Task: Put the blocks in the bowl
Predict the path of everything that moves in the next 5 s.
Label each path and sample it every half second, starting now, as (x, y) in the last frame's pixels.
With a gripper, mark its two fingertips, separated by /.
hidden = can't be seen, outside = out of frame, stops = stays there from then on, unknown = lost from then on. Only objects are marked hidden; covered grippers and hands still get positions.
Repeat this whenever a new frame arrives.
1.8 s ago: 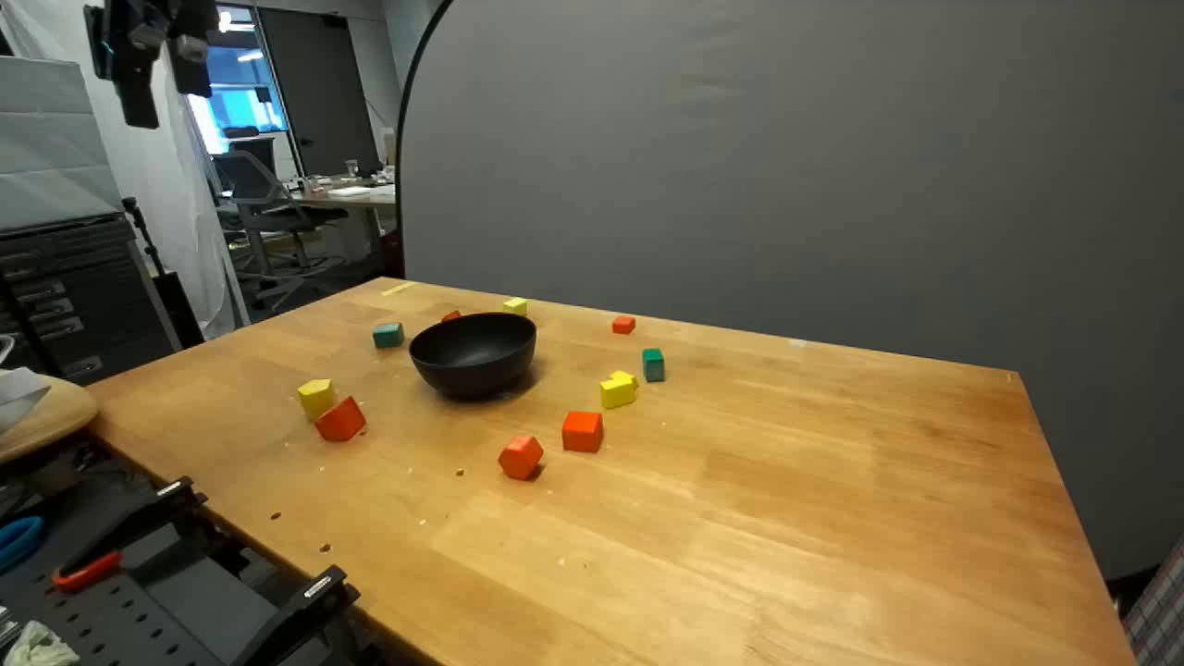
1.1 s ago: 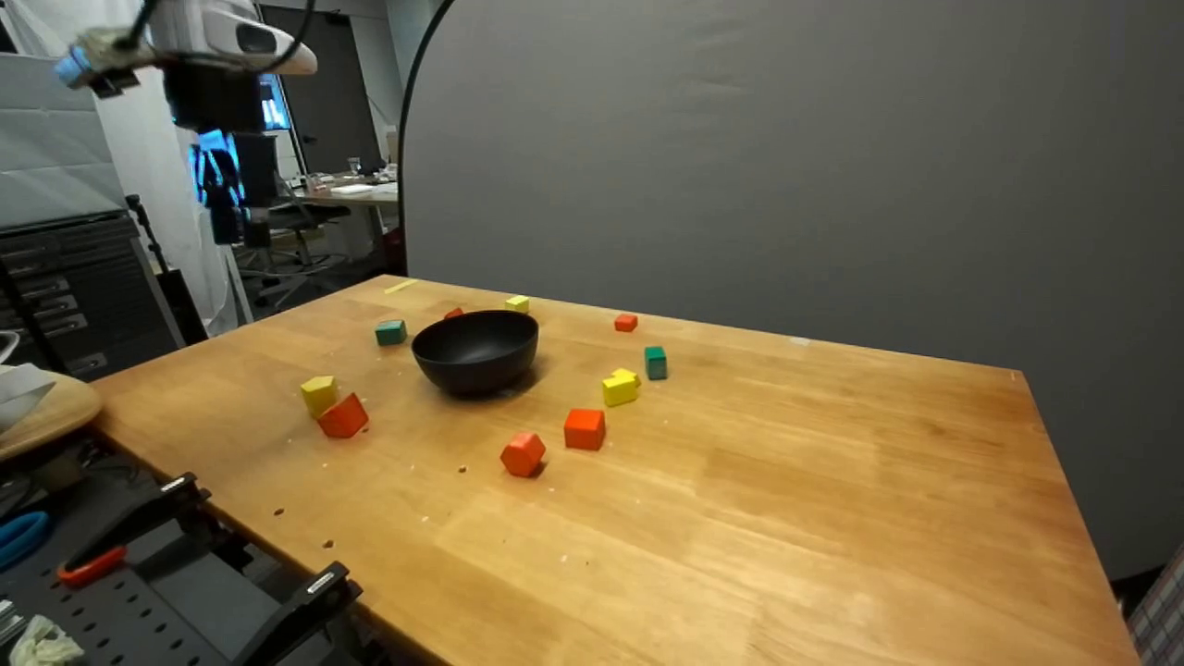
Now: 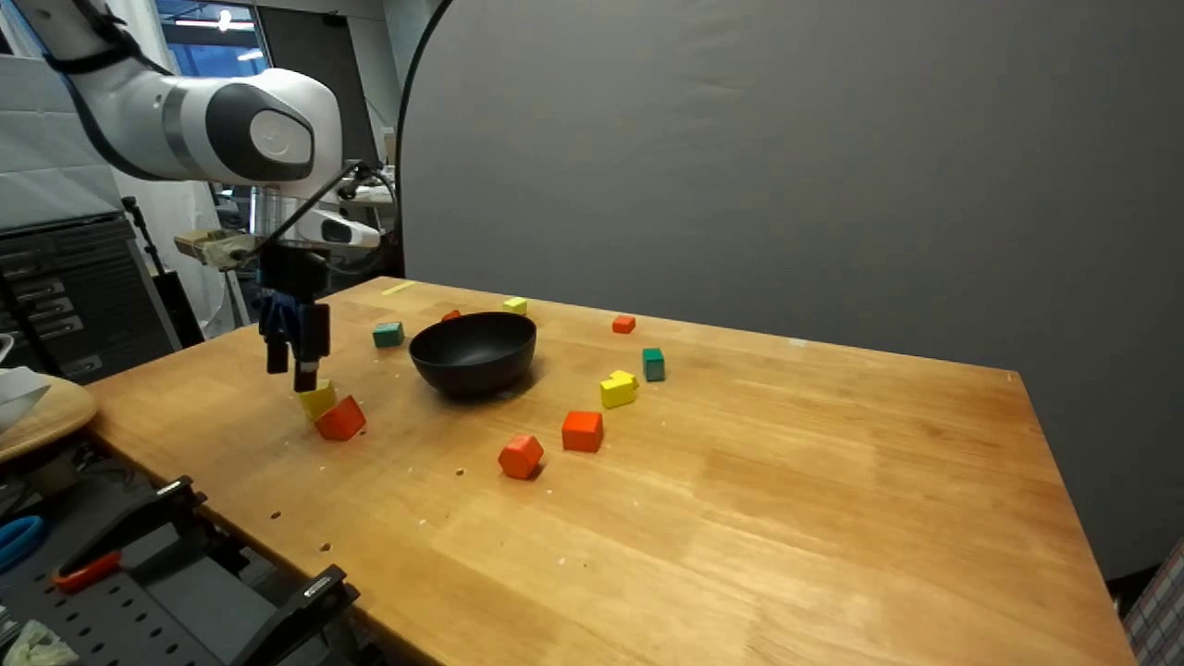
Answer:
yellow pentagonal block: (318, 400) (316, 399) (305, 383) (328, 343) (409, 296) (460, 309) (477, 331) (493, 353) stops
large red block: (340, 420) (343, 412) (361, 409) (372, 407) stops
gripper: (308, 388)/(281, 372) (336, 402)/(311, 384) (321, 412)/(307, 402) (336, 353)/(324, 343) (438, 307)/(427, 297) (480, 322)/(460, 310) (468, 275)/(435, 260) (396, 210)/(356, 208) (439, 224)/(403, 228) (508, 235)/(481, 240) (525, 258)/(501, 257)

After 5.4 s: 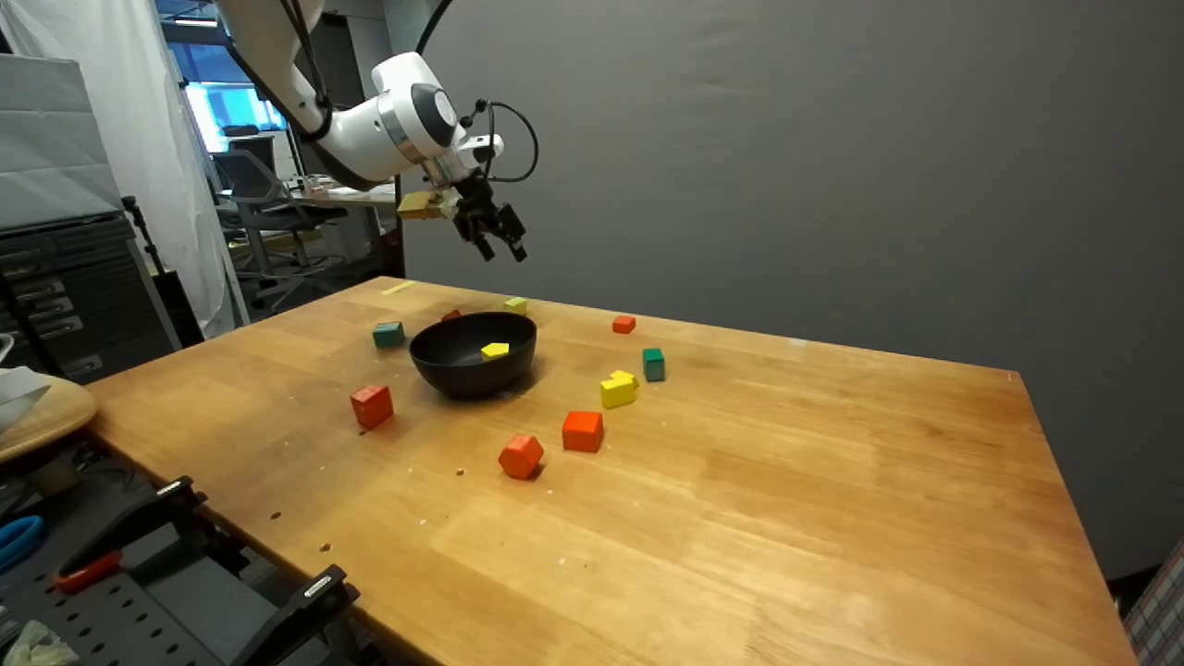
yellow pentagonal block: (496, 357) (496, 357) (496, 357) (496, 357) (494, 360) (478, 378) (472, 386) (472, 388) (472, 388) (473, 383) (478, 367)
yellow square block: (516, 309) (516, 309) (512, 305) (509, 301) (503, 301) (488, 324) (492, 319) (492, 296) (435, 381) (436, 393) (442, 392)
black bowl: (474, 355) (474, 355) (474, 355) (474, 355) (471, 358) (454, 378) (447, 386) (446, 388) (446, 388) (446, 384) (457, 368)
gripper: (524, 259)/(494, 259) (527, 273)/(495, 273) (535, 314)/(508, 310) (529, 310)/(518, 307) (515, 309)/(506, 308) (497, 345)/(494, 339) (511, 324)/(513, 313) (500, 306)/(504, 293) (419, 361)/(421, 349) (464, 381)/(456, 356) (486, 382)/(472, 356)

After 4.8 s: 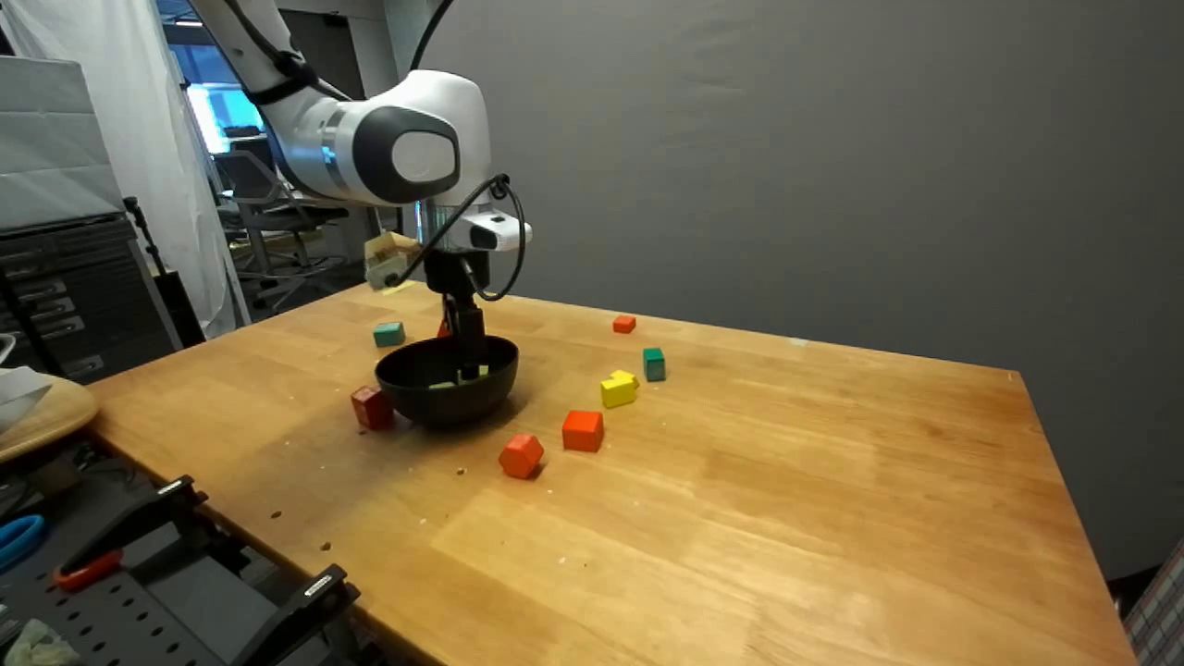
yellow pentagonal block: (474, 379) (485, 351) (496, 350) stops
yellow square block: (442, 392) hidden (479, 364) stops
black bowl: (446, 381) (472, 352) stops
red triangular block: (453, 326) (453, 326) (453, 326) (453, 326) (453, 326) (453, 326) (453, 326) (454, 326) (456, 324) (459, 313) (463, 302)
gripper: (473, 385)/(460, 358) (503, 377)/(490, 350) (526, 332)/(501, 316) (509, 241)/(470, 239) (495, 243)/(450, 245) (463, 275)/(412, 268) (480, 304)/(434, 297) (482, 322)/(445, 320) (479, 336)/(462, 335) (483, 292)/(467, 291) (478, 270)/(463, 267)

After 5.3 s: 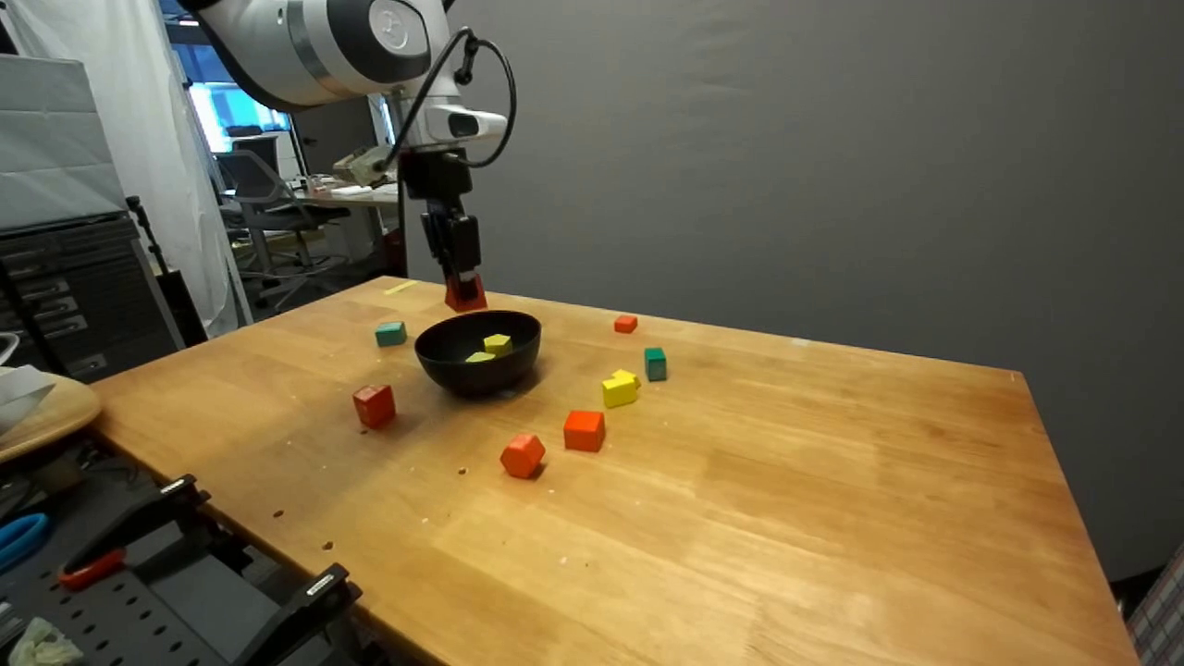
red triangular block: (464, 296) (470, 366) stops
teal rectangular block: (388, 335) (388, 335) (388, 335) (388, 335) (388, 335) (384, 335) (415, 319) (455, 300) (487, 311) (501, 356) (500, 357)
gripper: (472, 299)/(458, 292) (459, 278)/(436, 265) (406, 264)/(378, 250) (421, 310)/(401, 292) (414, 332)/(403, 317) (403, 334)/(399, 327) (408, 320)/(405, 313) (475, 259)/(469, 257) (502, 308)/(497, 304) (489, 323)/(484, 306) (478, 315)/(457, 292)

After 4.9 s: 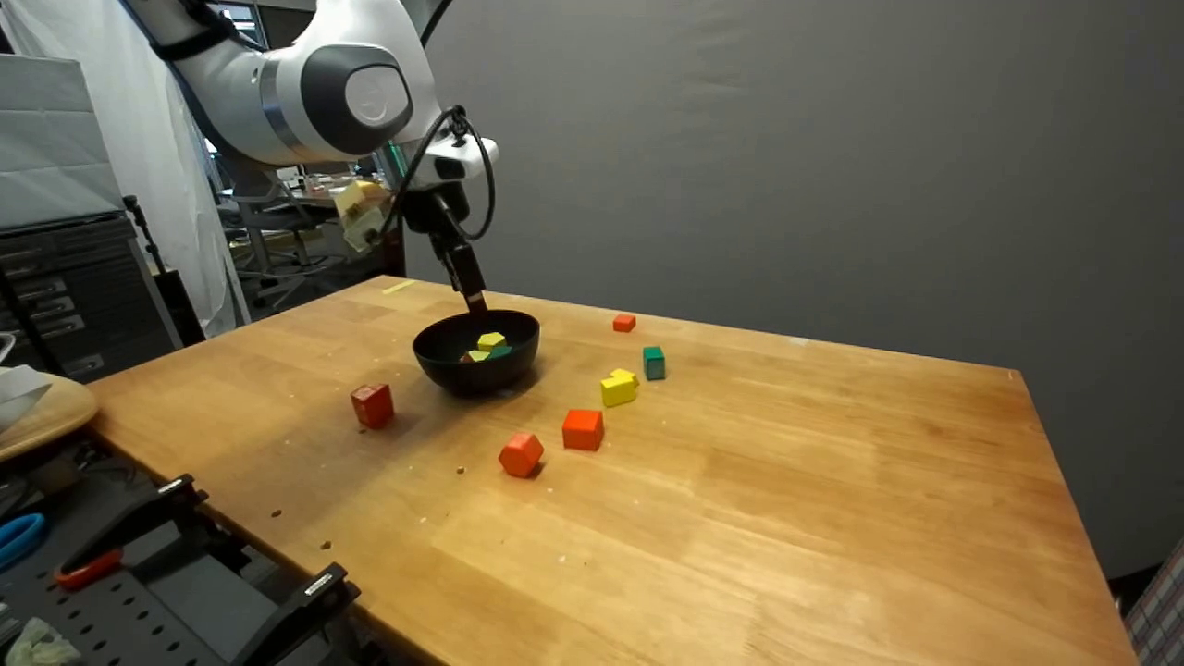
small red block: (623, 324) (623, 324) (623, 324) (623, 324) (623, 324) (623, 324) (623, 324) (616, 322) (584, 306) (538, 287) (502, 316)
gripper: (481, 315)/(463, 292) (451, 312)/(413, 301) (467, 305)/(420, 310) (487, 290)/(434, 296) (571, 285)/(517, 290) (609, 299)/(561, 304) (642, 313)/(597, 317) (636, 329)/(613, 328) (587, 310)/(571, 309) (557, 282)/(539, 284) (501, 300)/(481, 302)

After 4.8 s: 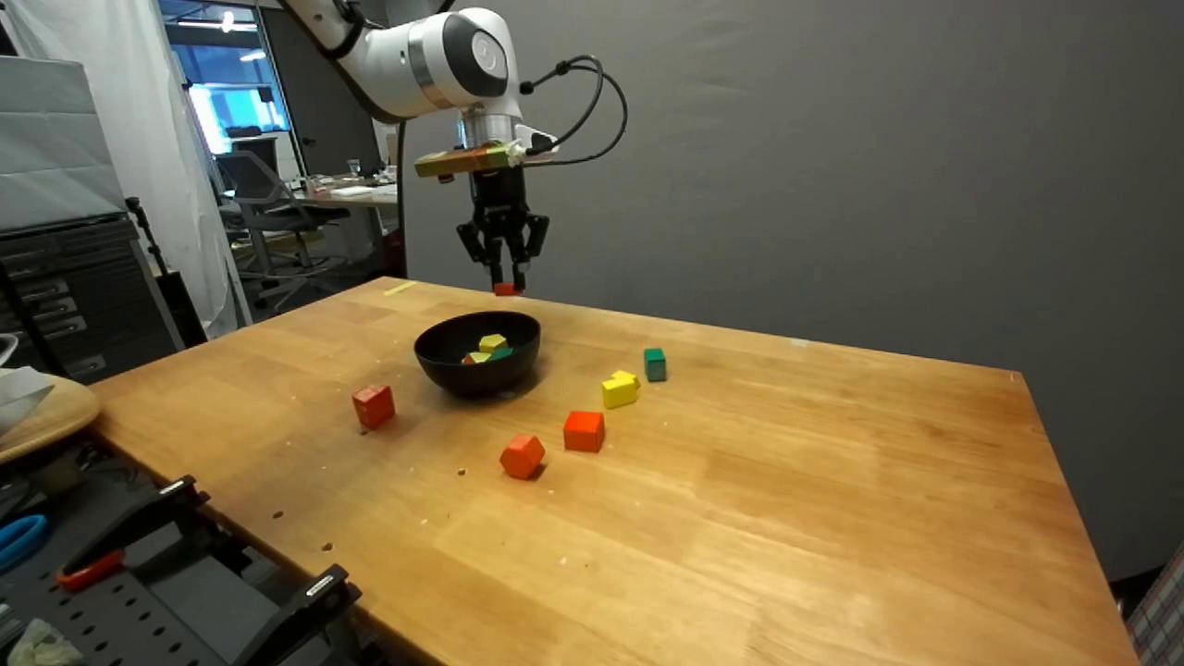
small red block: (507, 289) (496, 352) stops
teal cube: (653, 364) (653, 364) (653, 364) (653, 364) (653, 364) (653, 364) (653, 364) (653, 364) (660, 365) (669, 366) (677, 366)
gripper: (522, 290)/(503, 292) (478, 313)/(442, 312) (463, 302)/(409, 297) (495, 315)/(449, 308) (586, 304)/(542, 289) (599, 297)/(545, 285) (604, 303)/(547, 292) (660, 334)/(605, 322) (665, 362)/(635, 353) (657, 363)/(651, 361) (674, 336)/(650, 329)

